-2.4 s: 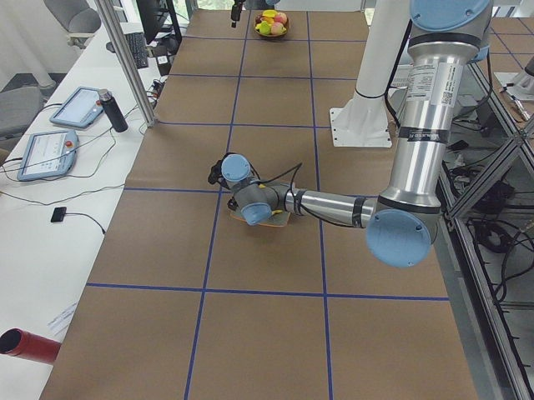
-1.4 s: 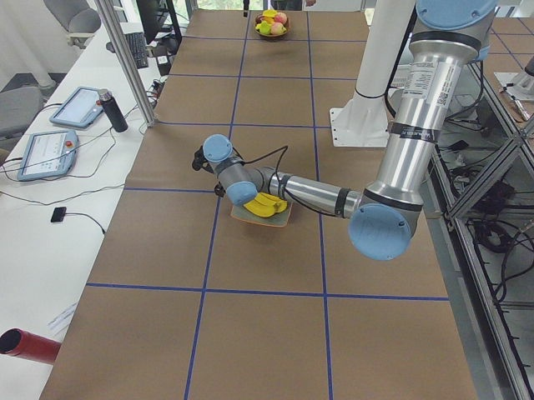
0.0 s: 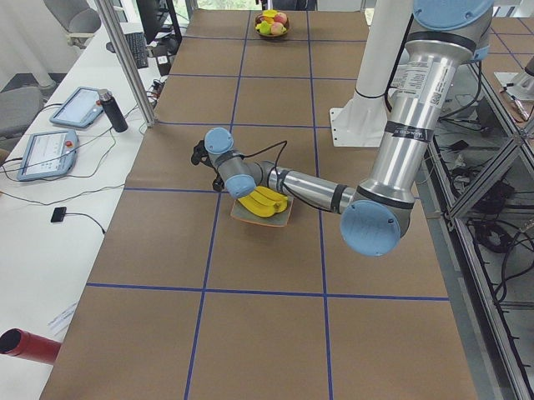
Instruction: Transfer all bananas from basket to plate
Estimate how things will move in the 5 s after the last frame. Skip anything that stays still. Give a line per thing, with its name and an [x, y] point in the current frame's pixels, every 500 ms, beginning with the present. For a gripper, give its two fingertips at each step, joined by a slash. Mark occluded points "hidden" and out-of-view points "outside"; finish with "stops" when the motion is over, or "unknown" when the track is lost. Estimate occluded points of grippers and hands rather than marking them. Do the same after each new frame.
robot's right gripper: [264, 11]/[258, 5] [265, 14]/[259, 10] [271, 17]/[267, 12] [269, 17]/[271, 13] [271, 18]/[273, 14] [272, 19]/[275, 15] [272, 21]/[274, 17] [273, 24]/[275, 20] [274, 26]/[275, 22] stops

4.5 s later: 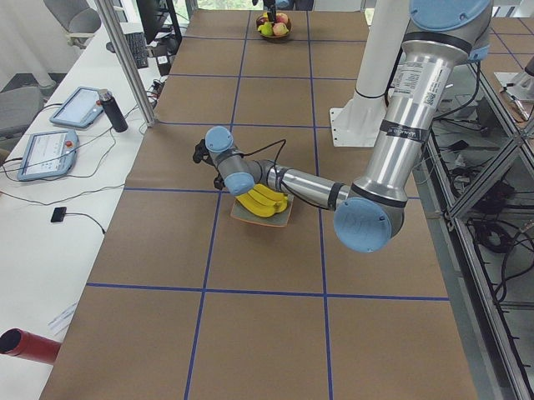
yellow banana: [272, 31] [272, 31] [272, 30] [272, 29] [272, 27] [272, 26] [268, 20] [263, 12] [257, 6] [245, 12] [241, 20]
robot's left gripper: [223, 185]/[233, 166] [223, 185]/[233, 166] [224, 185]/[234, 167] [224, 185]/[234, 167] [224, 185]/[234, 166] [225, 185]/[234, 166] [225, 185]/[235, 166] [227, 187]/[236, 168] [225, 176]/[233, 157] [225, 152]/[230, 132] [228, 131]/[231, 110]
robot's right gripper: [274, 27]/[276, 23] [275, 29]/[276, 25] [275, 30]/[276, 26] [275, 30]/[276, 27] [275, 29]/[276, 27] [275, 27]/[275, 25] [272, 17]/[273, 15] [266, 5]/[267, 3] [256, 3]/[257, 2] [248, 10]/[250, 10] [241, 18]/[243, 18]

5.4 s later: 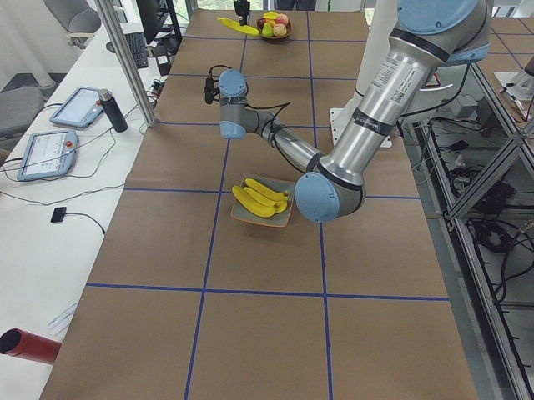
yellow banana: [239, 27] [246, 36] [254, 44] [259, 51] [261, 53] [264, 56] stops
robot's left gripper: [236, 112]/[238, 90] [259, 85]/[262, 63] [267, 73]/[270, 51] [267, 72]/[271, 51] [268, 71]/[271, 49] [271, 71]/[274, 49] [275, 71]/[278, 49] [278, 71]/[281, 49] stops
robot's right gripper: [243, 26]/[245, 26] [248, 36]/[249, 36] [256, 43]/[257, 43] [265, 52]/[266, 52] [268, 57]/[269, 57] stops

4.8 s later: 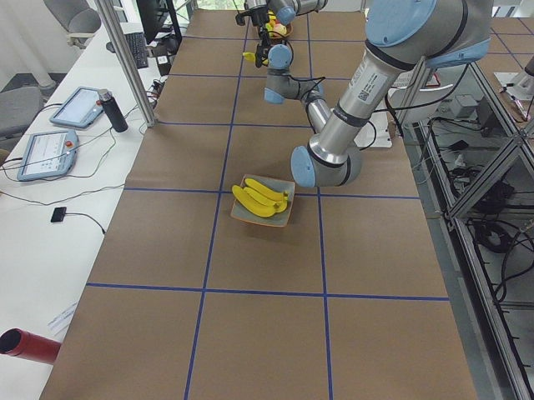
yellow banana: [265, 59] [265, 60] [265, 61] [264, 63] [262, 66] [260, 69] [237, 81] [219, 97] [222, 120] [224, 143] [227, 165]
robot's left gripper: [281, 69]/[283, 51] [280, 69]/[282, 52] [280, 66]/[282, 53] [280, 64]/[281, 56] [279, 66]/[280, 58] [275, 72]/[276, 64] [251, 97]/[255, 90] [227, 117]/[233, 110] [215, 148]/[224, 144] [217, 165]/[227, 164] [222, 182]/[233, 183]
robot's right gripper: [269, 57]/[270, 57] [269, 57]/[270, 57] [269, 57]/[270, 57] [269, 58]/[270, 58] [268, 54]/[270, 55] [261, 47]/[264, 48] [252, 39]/[257, 40] [247, 38]/[253, 39] stops

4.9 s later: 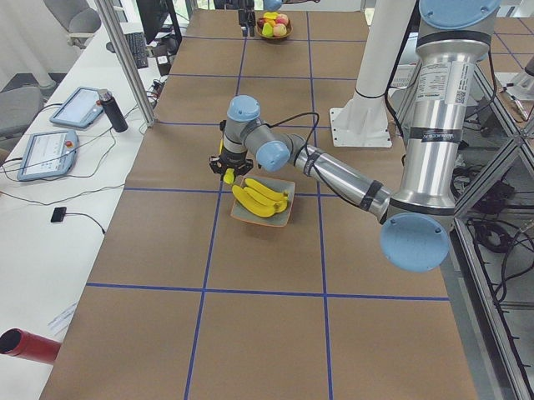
yellow banana: [226, 162] [232, 179] [239, 186] [247, 191] [252, 193] [256, 194] stops
robot's left gripper: [222, 179]/[232, 180] [225, 197]/[236, 199] [229, 200]/[239, 202] [238, 207]/[248, 209] [247, 211]/[256, 213] [251, 211]/[260, 212] [253, 211]/[262, 212] [255, 212]/[265, 213] [250, 209]/[274, 211] [251, 204]/[275, 206] [253, 193]/[278, 194]
robot's right gripper: [246, 37]/[252, 38] [243, 37]/[249, 37] [241, 34]/[245, 31] [242, 31]/[244, 27] stops

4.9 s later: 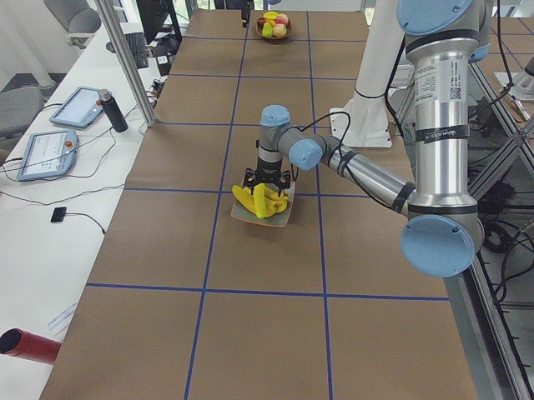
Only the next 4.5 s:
robot's left gripper: [253, 194]/[277, 196] [245, 179]/[270, 178] [226, 172]/[248, 158] [218, 198]/[234, 176] [215, 225]/[230, 201] [224, 257]/[236, 230] [233, 300]/[243, 271] [229, 301]/[238, 271] [227, 287]/[234, 257] [228, 286]/[235, 256]
robot's right gripper: [245, 28]/[247, 25] [248, 29]/[249, 25] [254, 27]/[253, 21] [259, 17]/[259, 11] [260, 0]/outside outside outside outside outside [261, 3]/outside

